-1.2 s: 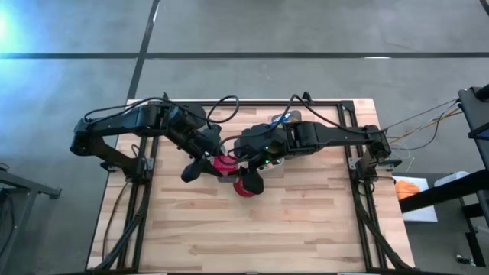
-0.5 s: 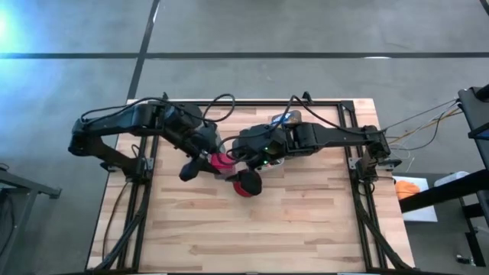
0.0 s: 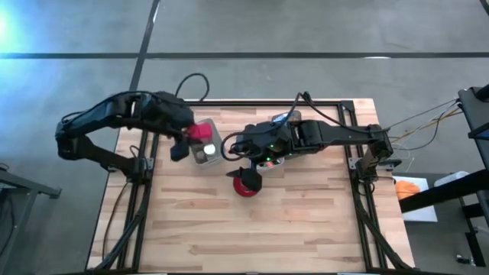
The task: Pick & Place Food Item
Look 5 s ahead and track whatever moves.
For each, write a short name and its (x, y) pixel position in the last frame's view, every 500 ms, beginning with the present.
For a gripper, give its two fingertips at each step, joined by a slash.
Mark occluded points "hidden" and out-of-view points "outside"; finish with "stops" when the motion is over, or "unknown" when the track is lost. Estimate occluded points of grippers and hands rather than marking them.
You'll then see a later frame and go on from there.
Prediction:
pink food package: (200, 133) (203, 125) (205, 118) (205, 119) (204, 123) (204, 124) (204, 125) stops
robot's left gripper: (200, 130)/(202, 141) (200, 110)/(204, 118) (205, 115)/(209, 122) (204, 121)/(208, 128) (202, 124)/(207, 131) (203, 126)/(207, 132) (205, 128)/(209, 134) (204, 128)/(209, 136) (203, 124)/(211, 135) (203, 115)/(212, 126) (209, 113)/(212, 122)
robot's right gripper: (228, 174)/(230, 154) (228, 174)/(231, 154) (240, 162)/(242, 141) (253, 153)/(255, 132) (254, 153)/(256, 131) (254, 152)/(256, 130) (256, 152)/(257, 130) (256, 152)/(257, 130) (256, 152)/(257, 130) (256, 152)/(257, 130) (261, 140)/(264, 118)

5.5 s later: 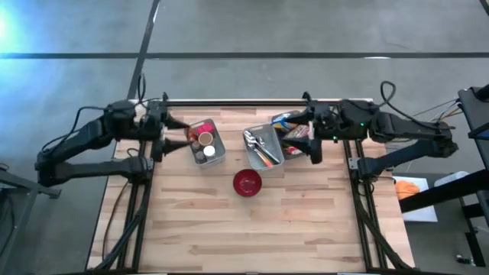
robot's left gripper: (191, 126)/(190, 142) (191, 145)/(191, 163) (197, 155)/(197, 172) (196, 161)/(194, 177) (195, 165)/(193, 182) stops
robot's right gripper: (282, 140)/(283, 121) (299, 154)/(297, 136) (315, 166)/(307, 148) (319, 172)/(310, 154) (321, 182)/(310, 165) (316, 188)/(307, 173) stops

